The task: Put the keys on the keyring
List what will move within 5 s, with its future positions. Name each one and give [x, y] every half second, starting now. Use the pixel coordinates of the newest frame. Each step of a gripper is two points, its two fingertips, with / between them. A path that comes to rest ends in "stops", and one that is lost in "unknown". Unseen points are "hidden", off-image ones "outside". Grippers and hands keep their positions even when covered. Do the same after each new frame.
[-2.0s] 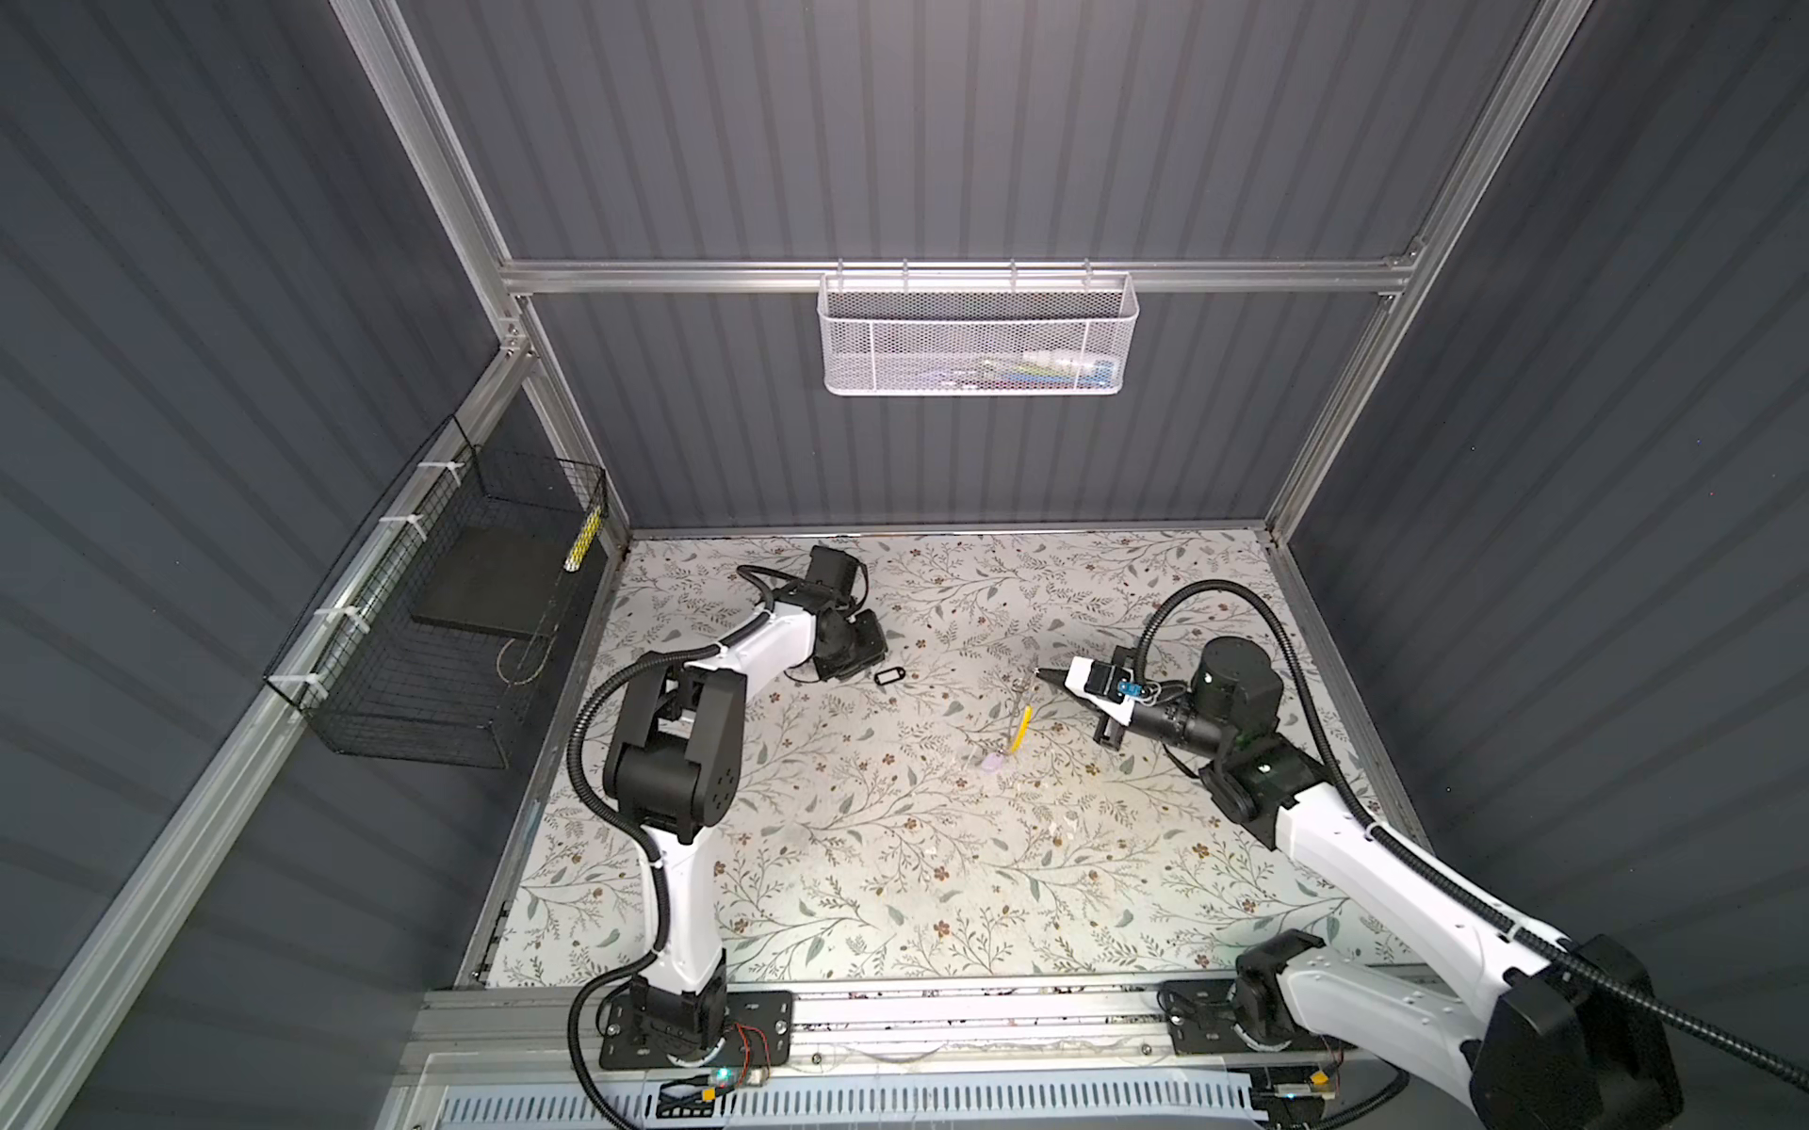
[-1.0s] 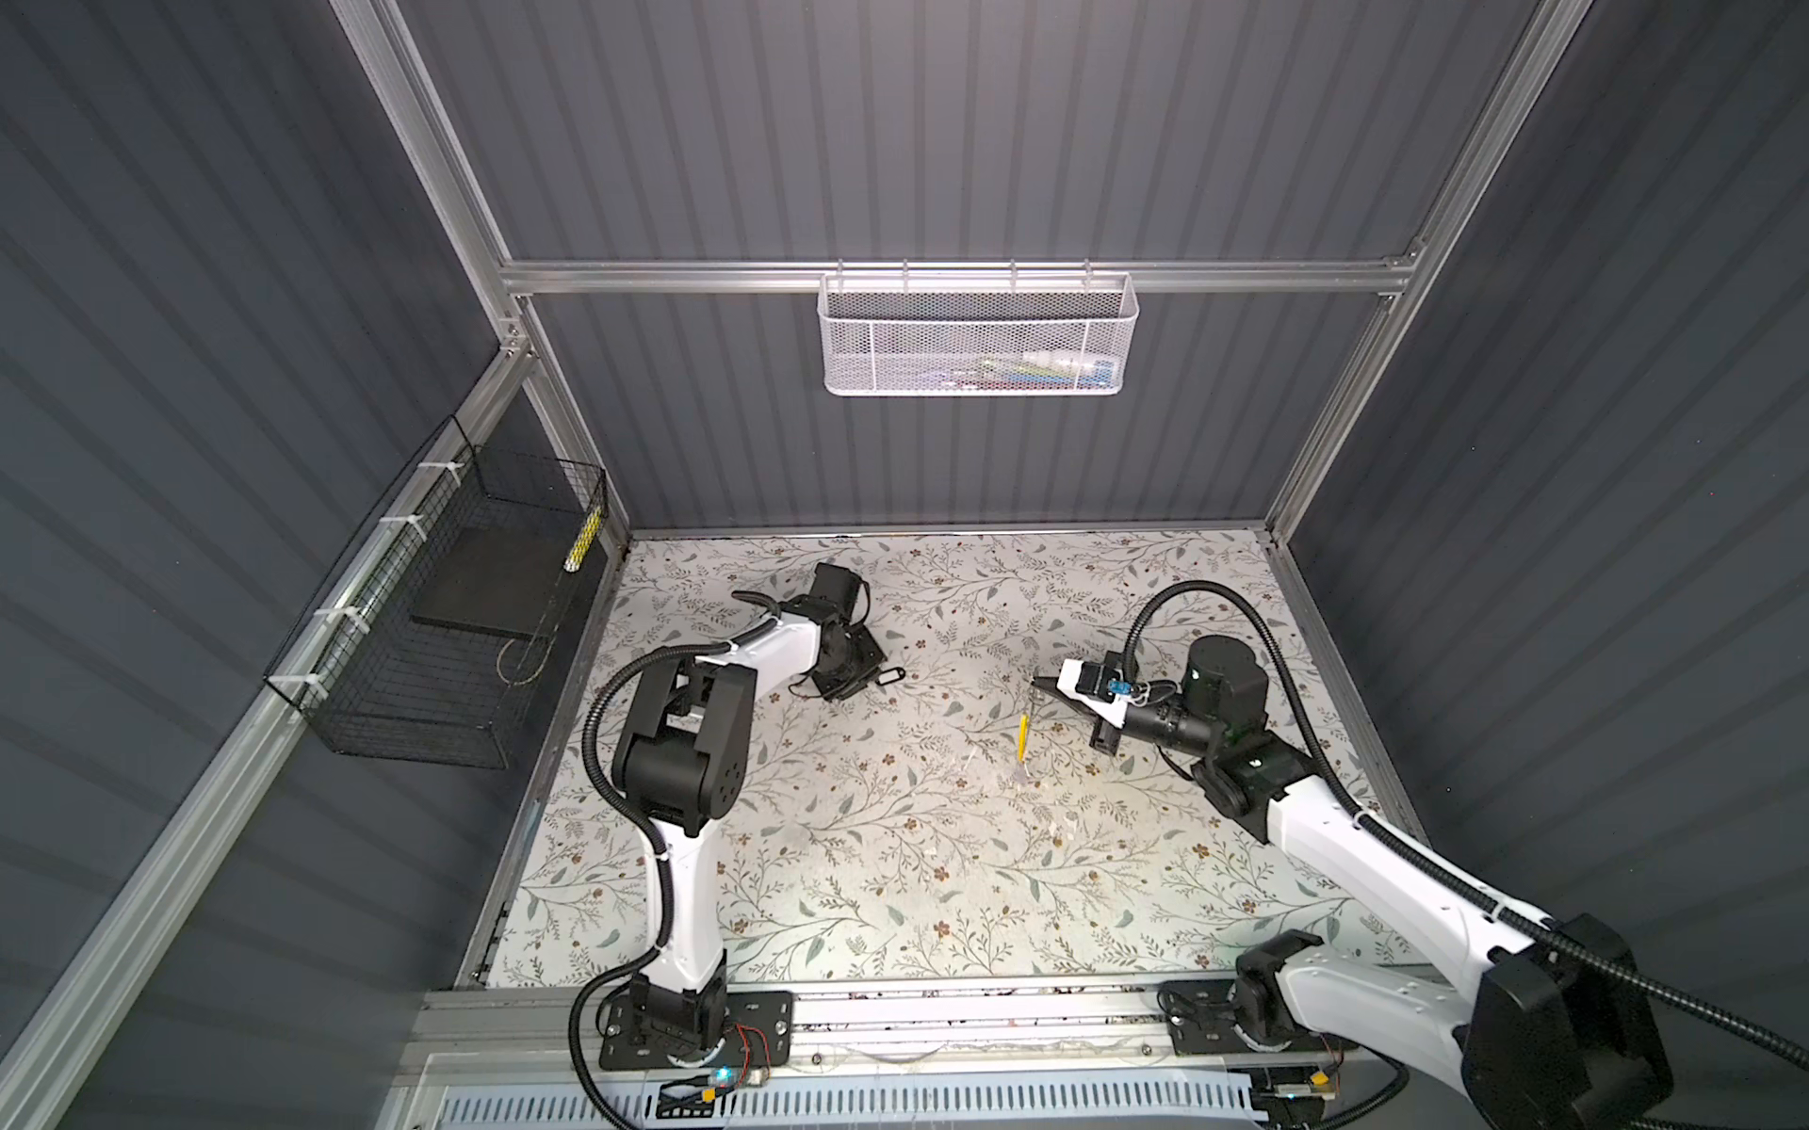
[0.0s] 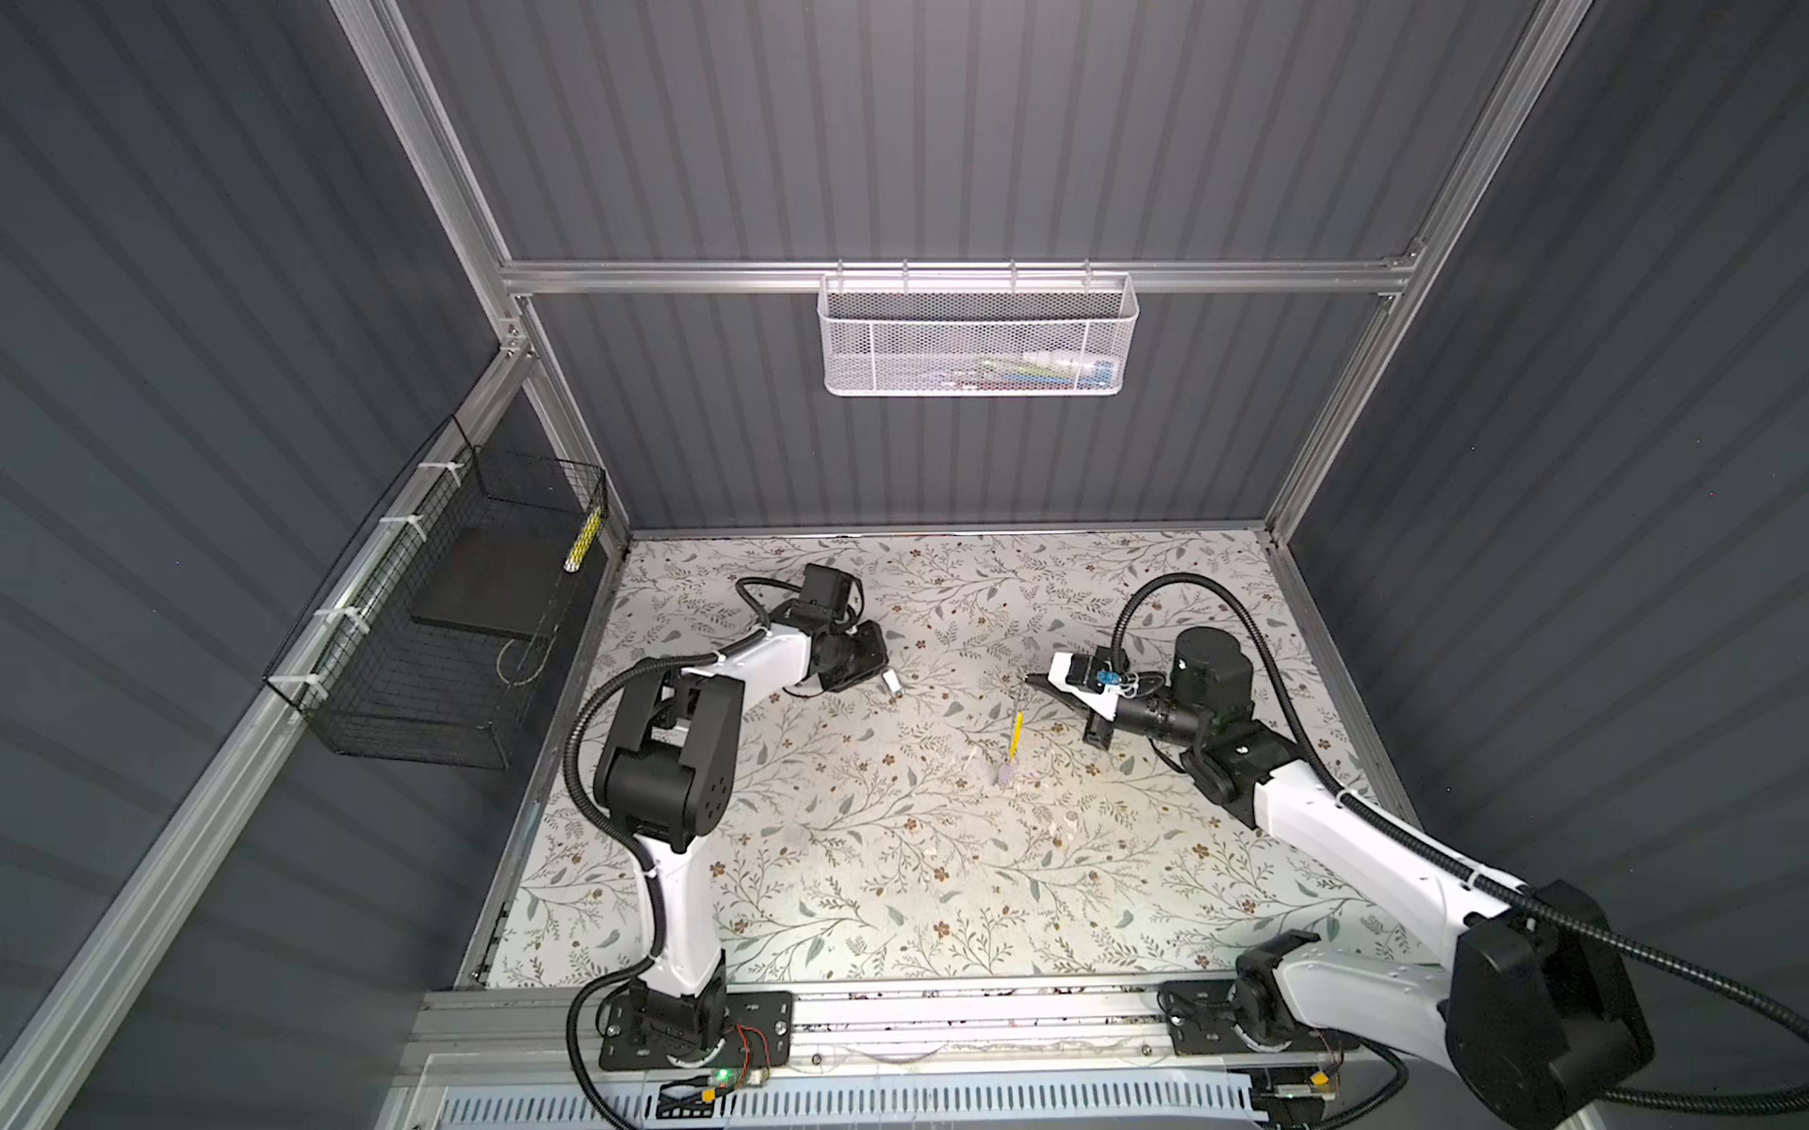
key with black tag: [890, 678] [927, 658] [941, 678] [974, 679] [982, 670] [988, 675] [997, 689] stops
robot's left gripper: [882, 664]/[882, 664] [928, 647]/[928, 647] [942, 659]/[942, 659] [979, 658]/[979, 658] [981, 658]/[981, 658] [991, 659]/[991, 659] [995, 660]/[995, 660] [1006, 676]/[1006, 676] stops

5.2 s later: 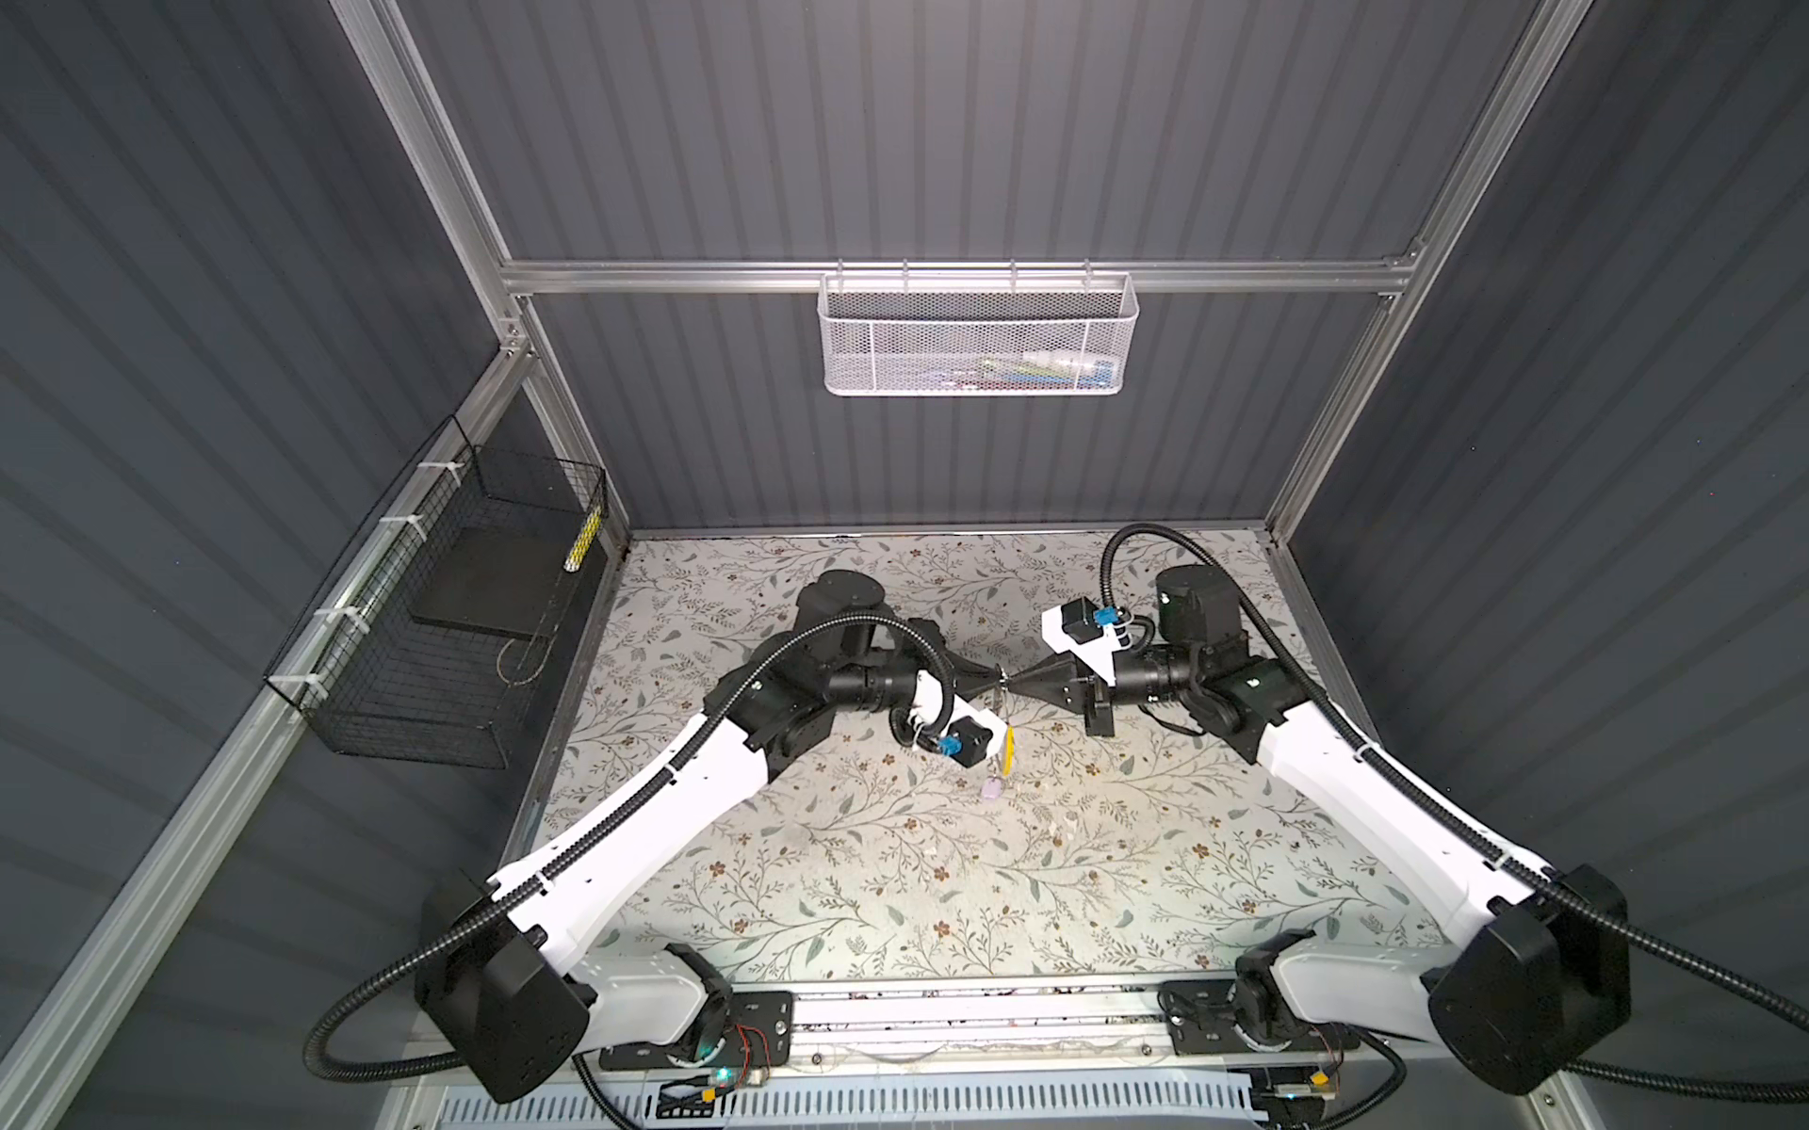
keyring with yellow sleeve: [1001, 726] [1004, 722] [1010, 723] [1016, 723] [1009, 698] [1004, 683] stops
key with black tag: [998, 695] [1001, 689] [1007, 693] [1009, 693] [998, 672] [997, 660] [993, 654] [992, 650] [992, 647] [988, 645] [996, 658]
key with pink tag: [992, 783] [1005, 777] [1009, 776] [1011, 778] [1003, 755] [985, 742] [994, 745] [994, 741] [989, 734] [985, 733] [999, 737]
robot's left gripper: [999, 679]/[999, 679] [998, 673]/[998, 673] [1004, 676]/[1004, 676] [1003, 680]/[1003, 680] [973, 640]/[976, 668] [988, 619]/[992, 649] [996, 621]/[998, 638] [1001, 621]/[1003, 636] [1004, 628]/[1004, 628] [999, 622]/[999, 623] [1001, 644]/[1001, 644]
robot's right gripper: [1009, 684]/[1009, 684] [1009, 679]/[1009, 678] [1018, 680]/[1018, 679] [1022, 677]/[1022, 676] [1021, 653]/[1021, 652] [1011, 638]/[1011, 638] [1012, 638]/[1012, 637] [1009, 638]/[1010, 638] [1009, 644]/[1014, 619] [1027, 644]/[1036, 616] [1031, 651]/[1041, 623]

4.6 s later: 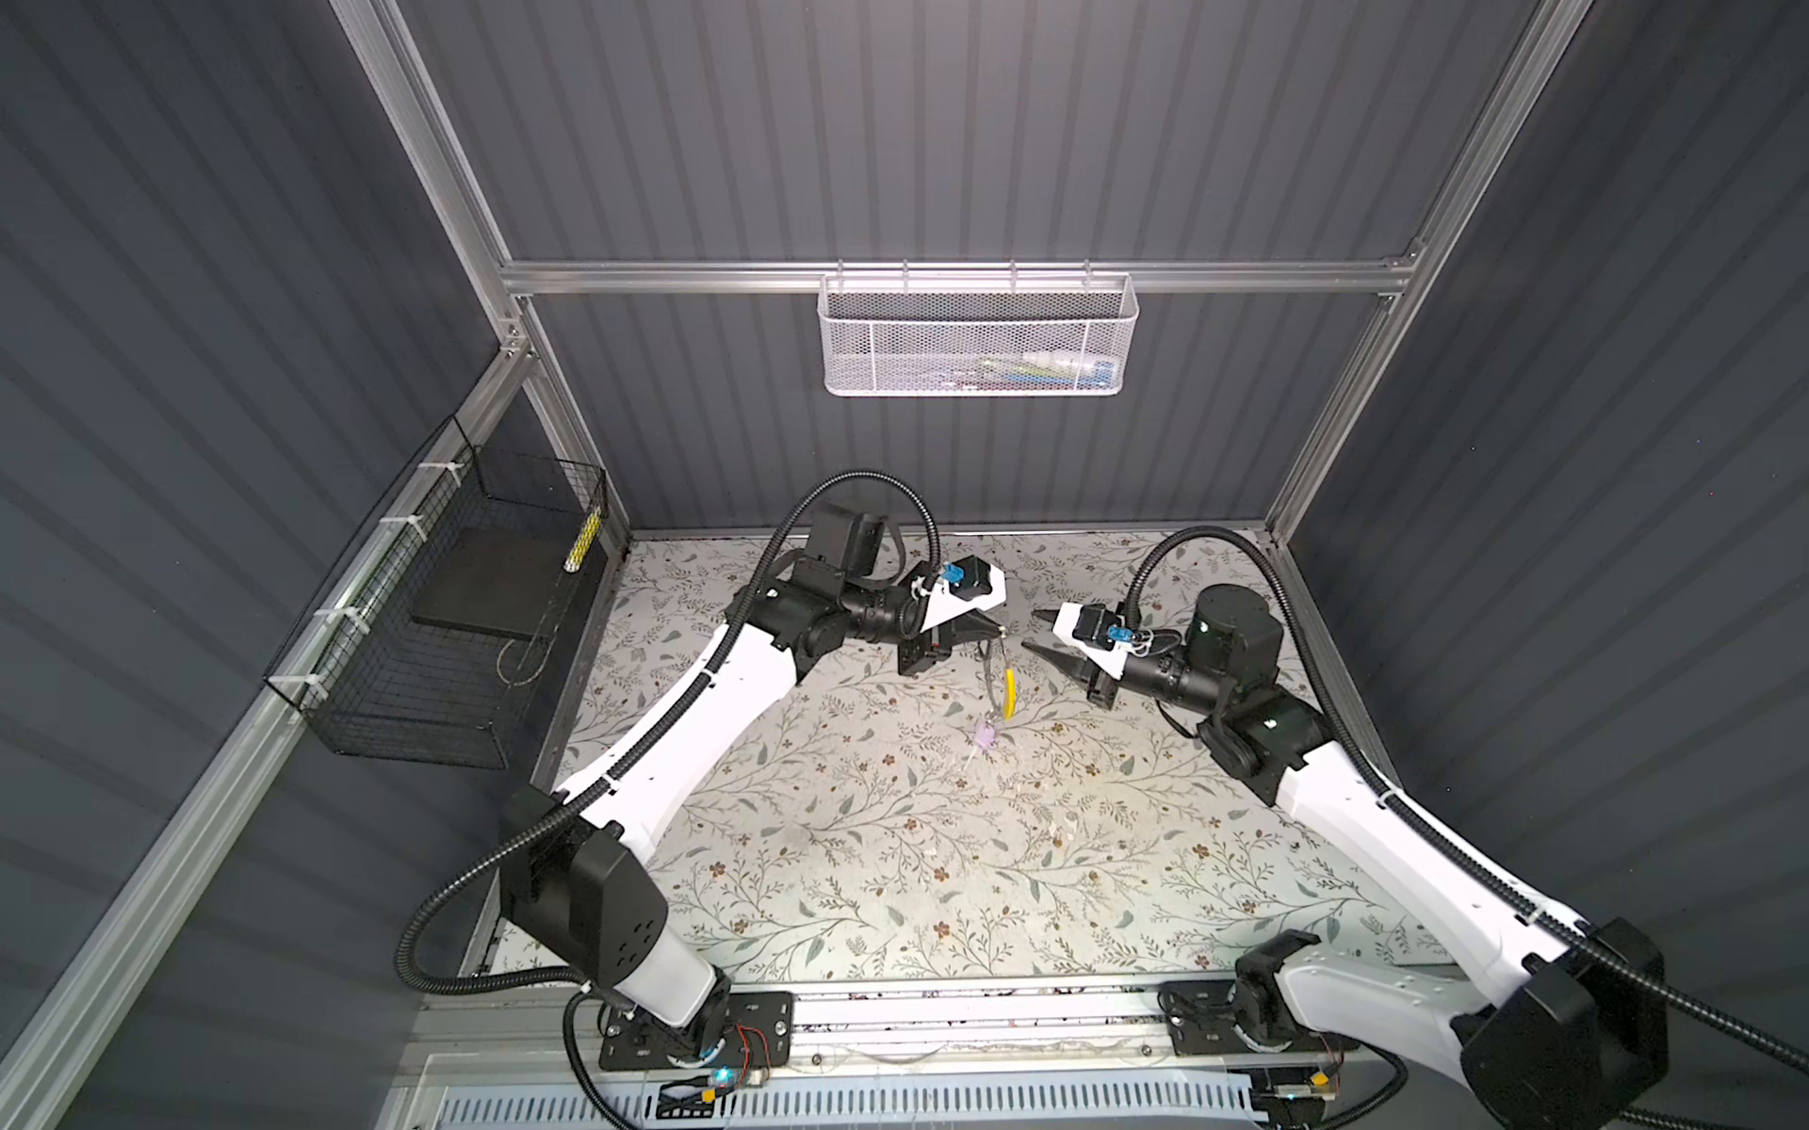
key with pink tag: [984, 734] [1003, 737] [1019, 745] [1010, 755] [1005, 754] [1003, 748] [994, 737] stops
robot's left gripper: [995, 629]/[995, 630] [1006, 643]/[1006, 643] [1014, 655]/[1014, 655] [1018, 659]/[1018, 659] [1018, 657]/[1018, 657] [990, 641]/[995, 671] [999, 622]/[1004, 638] [1000, 630]/[1000, 630] [1000, 636]/[1004, 653] [990, 612]/[999, 640] [999, 617]/[1006, 637]
robot's right gripper: [1025, 642]/[1035, 614] [1031, 653]/[1040, 627] [1029, 660]/[1034, 642] [1027, 658]/[1030, 647] [1024, 654]/[1024, 653] [1018, 647]/[1019, 647] [1017, 633]/[1018, 632] stops

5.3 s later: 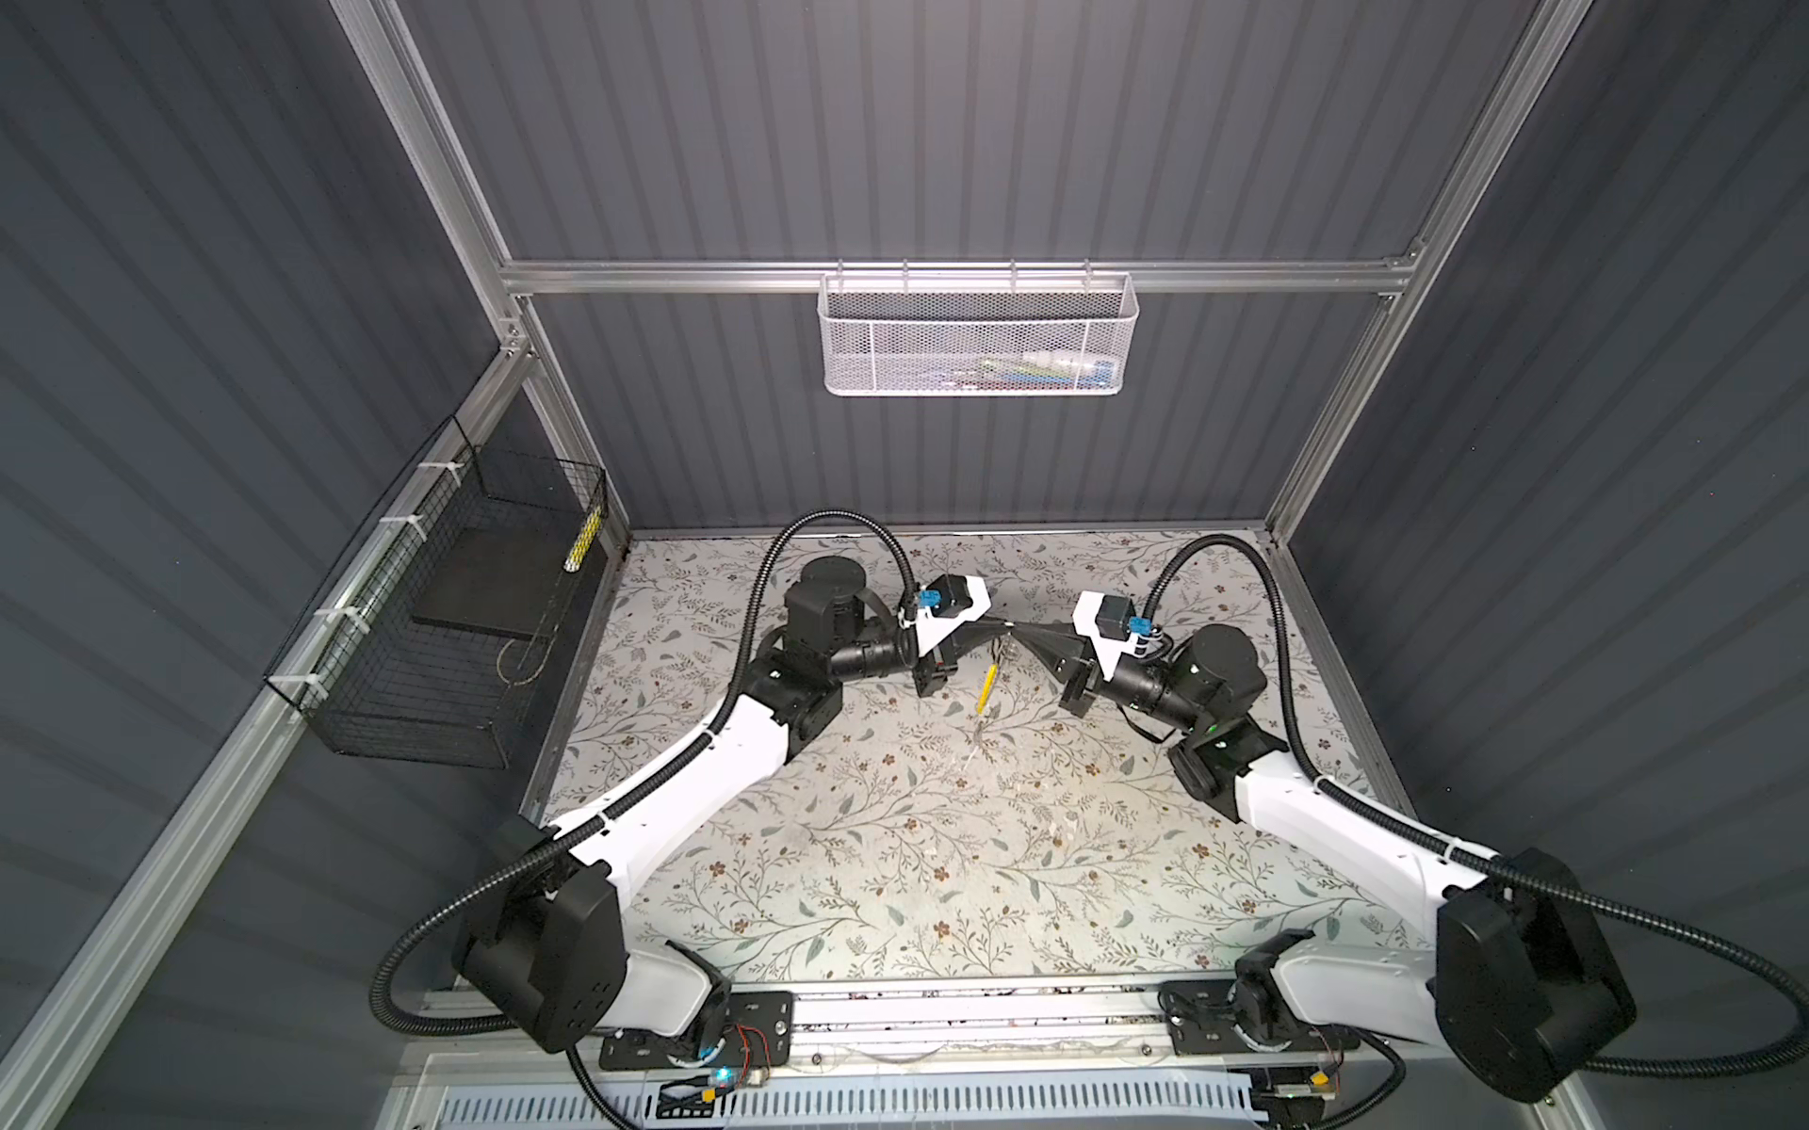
key with pink tag: [978, 729] [990, 729] [1003, 733] [1015, 744] [1012, 749] [1010, 742] [1005, 724] [999, 711] [994, 716] [989, 725] [981, 728]
robot's left gripper: [1004, 625]/[1005, 627] [1008, 622]/[1008, 622] [1020, 640]/[1020, 640] [1020, 650]/[1020, 650] [1025, 651]/[1025, 651] [1030, 638]/[1031, 652] [995, 614]/[1003, 637] [1004, 606]/[1012, 627] [993, 595]/[1003, 618] [981, 590]/[993, 618] [996, 613]/[1005, 642]

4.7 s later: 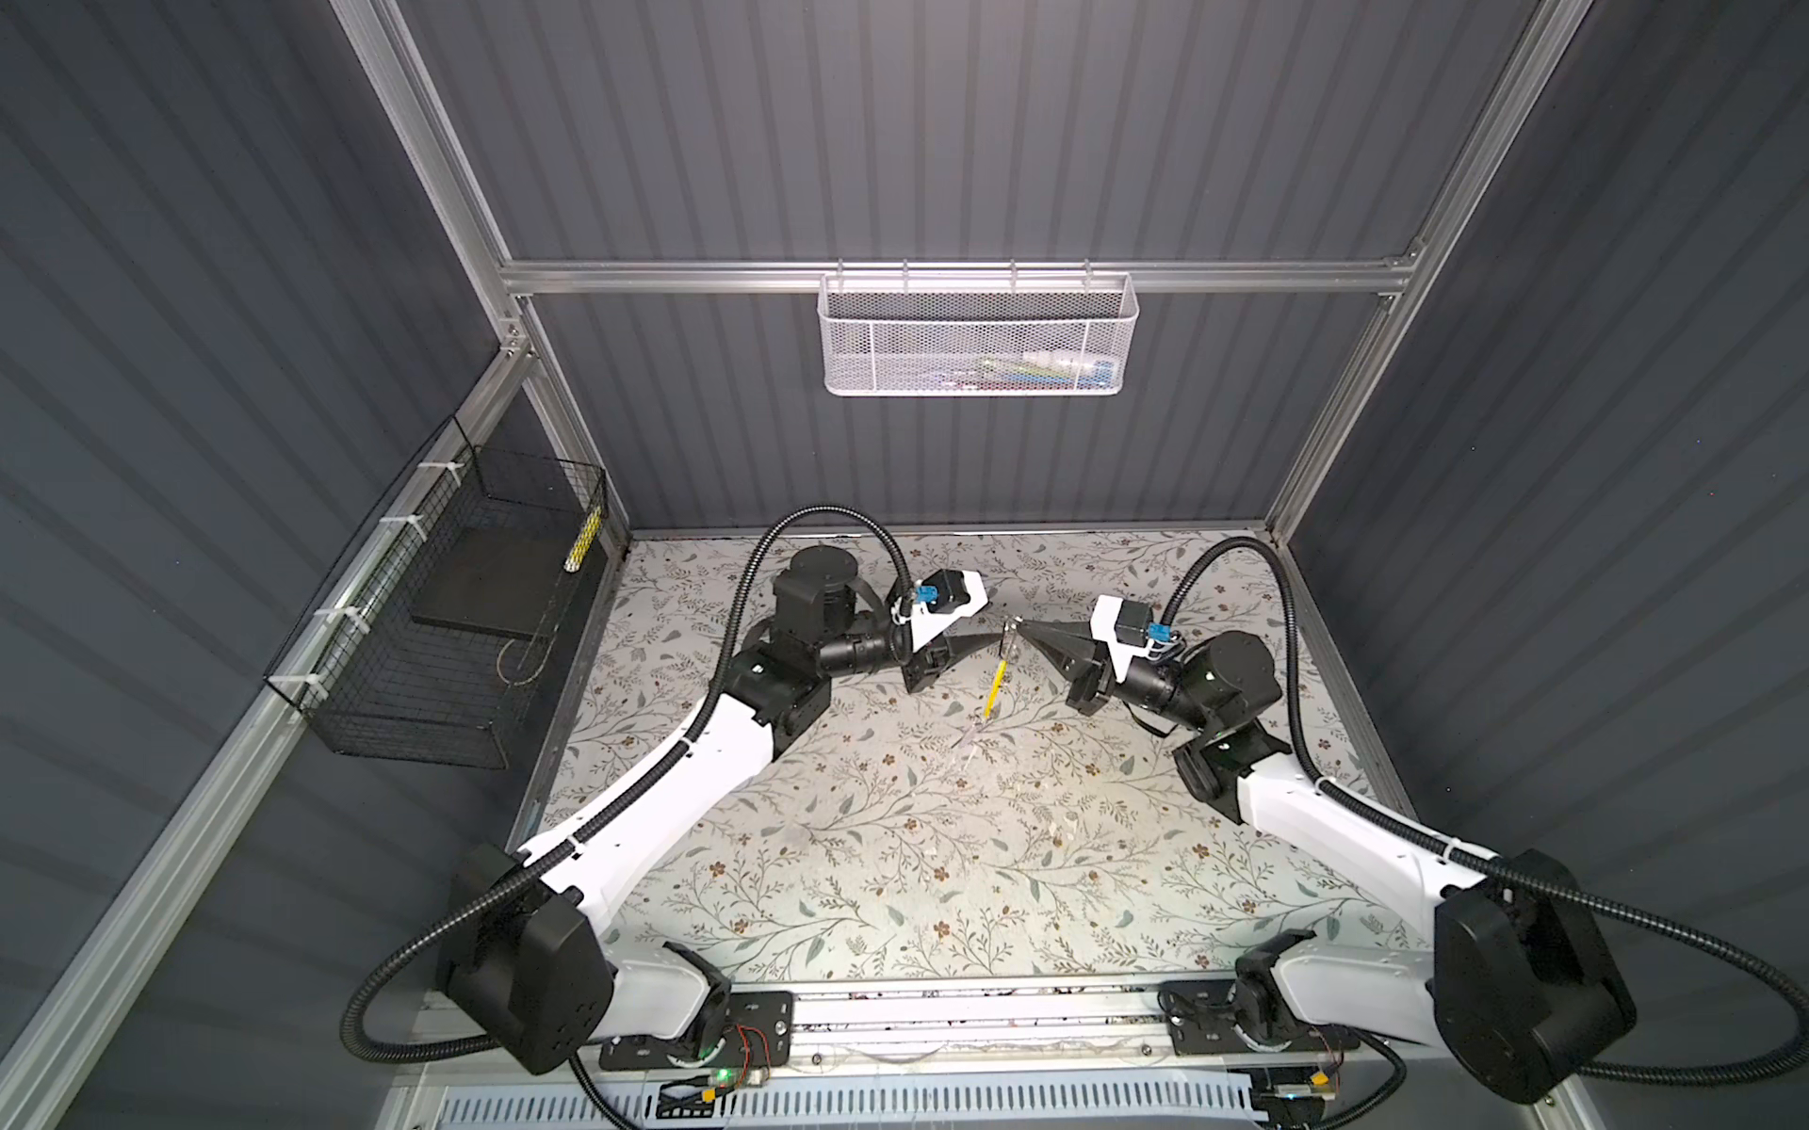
key with pink tag: [986, 729] [978, 727] [988, 723] [1015, 715] [1010, 712] [989, 718] [991, 727] [1001, 717] [1012, 728] [989, 734] [1040, 763]
robot's left gripper: [991, 607]/[1000, 635] [999, 612]/[1008, 638] [1006, 623]/[1009, 631] [1017, 625]/[1018, 625] [987, 604]/[998, 628] [981, 586]/[990, 613] [1003, 600]/[1007, 619] [1012, 612]/[1012, 612] [1019, 613]/[1019, 613] [1018, 635]/[1018, 635] [1021, 640]/[1021, 640]

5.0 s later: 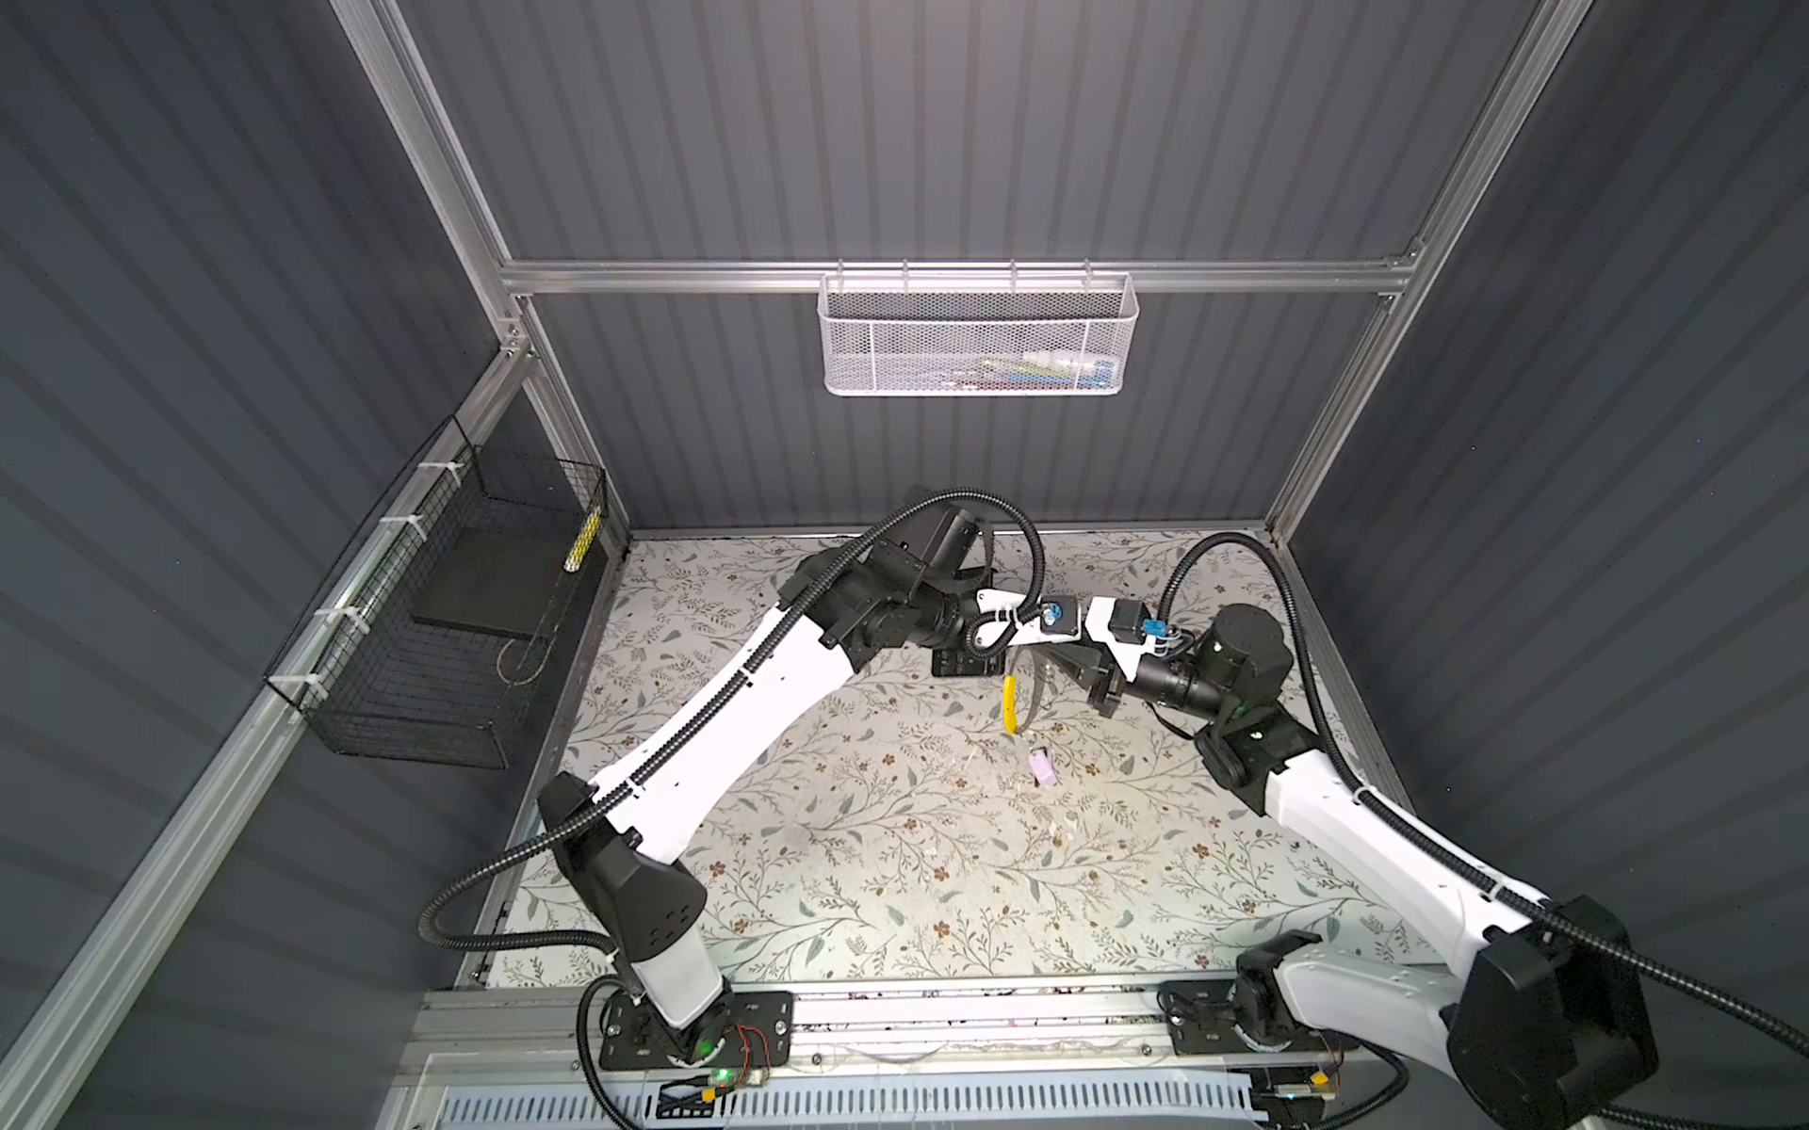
key with pink tag: [1040, 763] [1044, 751] [1024, 737] [992, 727] [1009, 726] [994, 724] [989, 727] [987, 732] [986, 737] [998, 741] [1010, 744]
robot's left gripper: [1021, 640]/[1021, 640] [1022, 639]/[1022, 639] [1025, 634]/[1025, 634] [984, 596]/[989, 618] [995, 603]/[1000, 624] [1006, 600]/[1009, 613] [1011, 613]/[1011, 614] [1011, 605]/[1011, 606] [1003, 634]/[1003, 634] stops

